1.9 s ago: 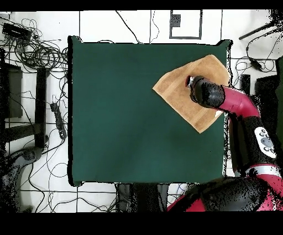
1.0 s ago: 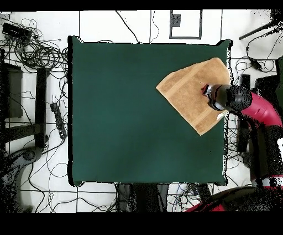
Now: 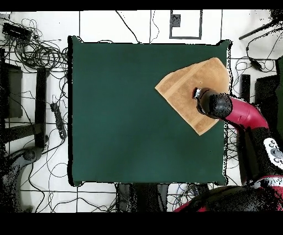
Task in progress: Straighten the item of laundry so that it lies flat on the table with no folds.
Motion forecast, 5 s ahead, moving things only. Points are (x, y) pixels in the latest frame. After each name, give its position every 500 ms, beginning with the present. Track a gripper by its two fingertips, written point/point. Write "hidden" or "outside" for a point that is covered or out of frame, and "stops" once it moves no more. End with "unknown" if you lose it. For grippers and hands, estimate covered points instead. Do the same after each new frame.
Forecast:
tan towel: (197, 92) (197, 93) (196, 93) (196, 93) (196, 93) (196, 93) (196, 93) (196, 93) (198, 91) (201, 87) (202, 84)
gripper: (196, 90)/(204, 92) (188, 93)/(196, 95) (183, 100)/(190, 102) (181, 102)/(188, 105) (179, 103)/(186, 106) (174, 114)/(181, 117) (172, 131)/(179, 134) (167, 129)/(174, 131) (177, 108)/(185, 111) (186, 96)/(194, 99) (187, 93)/(195, 96)

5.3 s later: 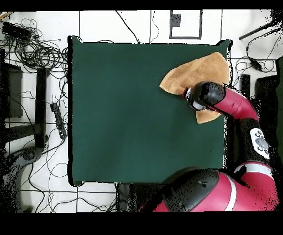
gripper: (186, 96)/(193, 99) (180, 109)/(188, 112) (186, 109)/(195, 113) (196, 90)/(205, 93) (193, 83)/(201, 87) (194, 80)/(202, 84) (194, 81)/(201, 85) (195, 79)/(202, 83) (204, 81)/(211, 85) (195, 93)/(202, 97) (191, 97)/(199, 100)

